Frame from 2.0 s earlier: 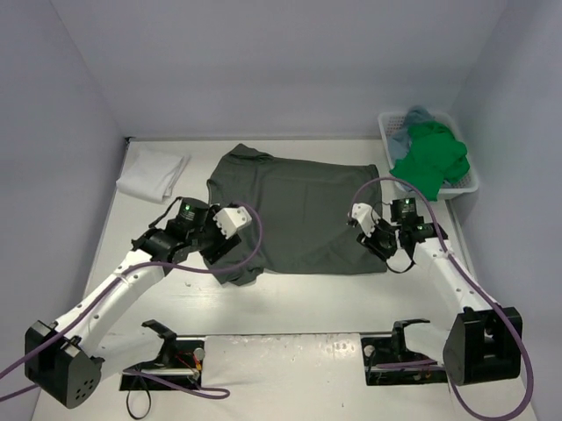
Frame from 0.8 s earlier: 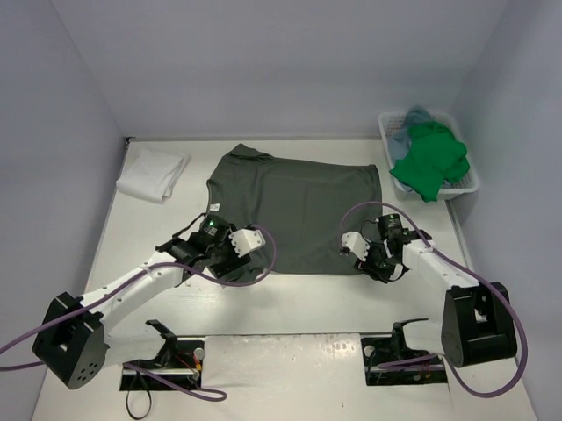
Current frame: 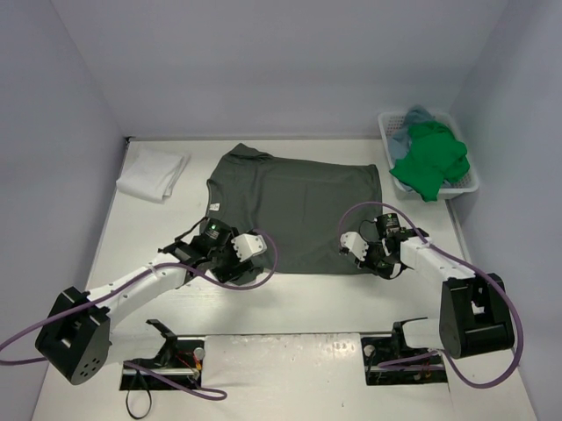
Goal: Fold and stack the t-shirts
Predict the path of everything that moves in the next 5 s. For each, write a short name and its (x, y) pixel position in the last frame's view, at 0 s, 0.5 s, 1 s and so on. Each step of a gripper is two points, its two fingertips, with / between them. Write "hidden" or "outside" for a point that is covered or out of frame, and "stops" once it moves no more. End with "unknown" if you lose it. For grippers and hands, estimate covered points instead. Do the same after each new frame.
robot's left gripper: (227, 253)/(234, 269) (230, 265)/(236, 283) (222, 261)/(228, 279) (224, 273)/(225, 276) (221, 272)/(222, 274) (218, 267)/(219, 269) (218, 267)/(222, 280) (221, 274)/(224, 287) (223, 282)/(223, 282) (221, 272)/(221, 272) (216, 259)/(216, 259)
robot's right gripper: (373, 279)/(373, 279) (373, 278)/(373, 278) (373, 278)/(373, 278) (373, 278)/(373, 278) (372, 273)/(372, 273) (374, 260)/(374, 260) (374, 258)/(374, 258) (374, 260)/(374, 260) (373, 261)/(373, 261) (373, 254)/(373, 254) (375, 238)/(375, 238)

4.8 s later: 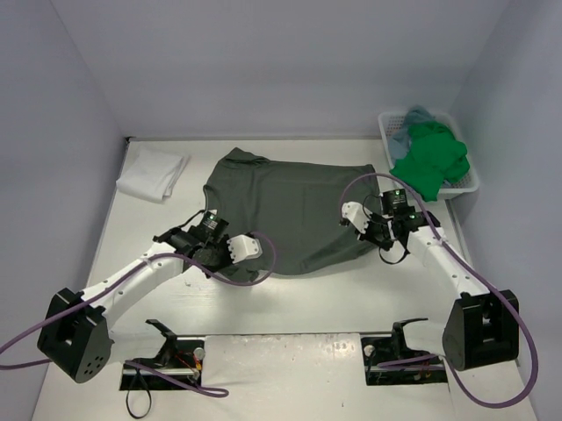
dark grey t-shirt: (286, 217) (288, 212) (289, 208) (290, 204) (292, 200) stops
robot's left gripper: (220, 266)/(220, 266) (212, 242)/(212, 242) (222, 226)/(222, 226) (225, 208)/(225, 208) (225, 198)/(225, 198) (224, 201)/(224, 201) (218, 187)/(226, 195) (216, 159)/(225, 168) (214, 154)/(223, 162) (213, 150)/(222, 158) (218, 145)/(227, 153)
robot's right gripper: (372, 245)/(372, 245) (378, 233)/(378, 233) (375, 224)/(375, 224) (373, 218)/(373, 218) (376, 202)/(376, 202) (370, 209)/(372, 206) (362, 205)/(367, 201) (367, 173)/(375, 168) (358, 171)/(366, 165) stops

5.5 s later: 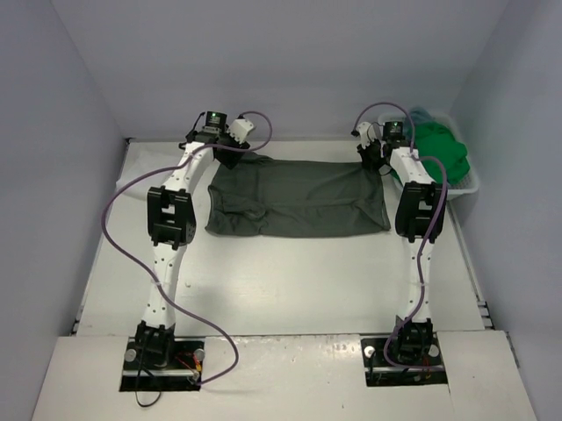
robot's left gripper: (225, 153)/(235, 161) (238, 147)/(248, 155) (241, 152)/(251, 160) (245, 153)/(247, 155) (243, 155)/(245, 156) (240, 151)/(241, 152) (237, 142)/(247, 149) (239, 153)/(249, 160) (242, 155)/(249, 160) (245, 156)/(246, 157) (242, 155)/(242, 155)
robot's right gripper: (363, 167)/(363, 167) (362, 168)/(362, 168) (362, 169)/(362, 169) (361, 170)/(361, 170) (360, 173)/(360, 173) (360, 177)/(360, 177) (358, 179)/(358, 179) stops

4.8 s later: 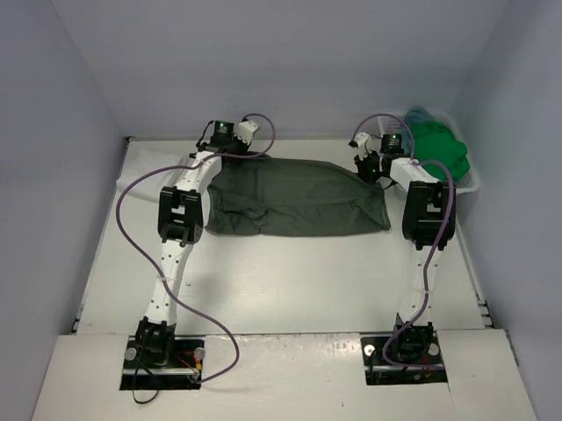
dark grey t-shirt: (294, 197) (291, 197) (290, 197) (293, 197) (295, 196) (295, 199) (295, 204) (295, 210) (295, 212) stops
robot's left gripper: (244, 158)/(244, 158) (241, 149)/(241, 149) (239, 151)/(239, 151) (241, 152)/(241, 152) (241, 159)/(241, 159) (238, 165)/(238, 165) (243, 182)/(243, 182) (243, 197)/(243, 197) (244, 214)/(244, 214) (245, 231)/(245, 231) (237, 236)/(237, 236)
robot's right gripper: (357, 180)/(357, 180) (355, 184)/(355, 184) (357, 187)/(357, 187) (360, 172)/(360, 172) (360, 156)/(360, 156) (356, 168)/(356, 168) (363, 174)/(363, 174) (363, 195)/(363, 195) (364, 213)/(365, 211) (367, 226)/(370, 222) (371, 235)/(376, 227)

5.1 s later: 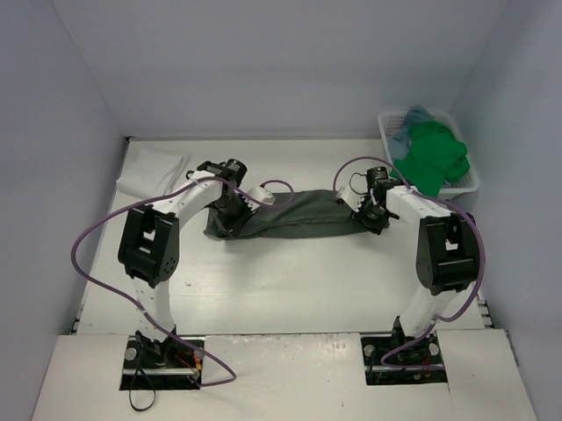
dark grey t-shirt: (294, 215) (294, 215) (294, 215) (293, 215) (288, 222) (283, 230) (278, 238) stops
robot's left gripper: (236, 237)/(236, 237) (233, 230)/(233, 230) (239, 215)/(246, 221) (237, 217)/(244, 224) (235, 212)/(236, 212) (243, 194)/(244, 194) (241, 188)/(241, 188) (261, 181)/(262, 181) (258, 173)/(273, 182) (251, 163)/(267, 174) (242, 144)/(259, 158)
robot's right gripper: (372, 235)/(377, 227) (371, 225)/(376, 218) (360, 221)/(364, 217) (357, 220)/(358, 219) (356, 231)/(356, 230) (325, 261)/(325, 261) (300, 292)/(300, 292) (289, 298)/(289, 298) (285, 298)/(285, 297) (293, 264)/(293, 262) (292, 257)/(292, 255)

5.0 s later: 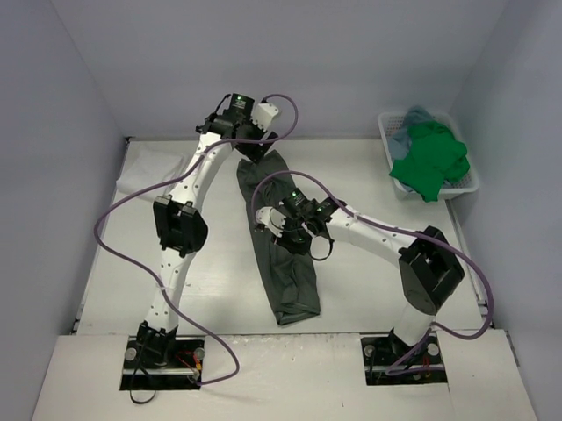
robot's left gripper: (243, 144)/(260, 157) (222, 141)/(241, 155) (218, 148)/(238, 163) (215, 152)/(235, 165) (216, 155)/(235, 168) (215, 156)/(234, 169) (180, 161)/(203, 172) (146, 196)/(173, 205) (145, 209)/(171, 216) stops
robot's right gripper: (292, 256)/(292, 254) (294, 292)/(295, 287) (294, 300)/(295, 294) (292, 306)/(292, 306) (286, 316)/(286, 316) (286, 324)/(285, 315) (289, 329)/(287, 315) (298, 331)/(296, 317) (294, 330)/(293, 317) (291, 325)/(290, 325) (284, 320)/(284, 320)

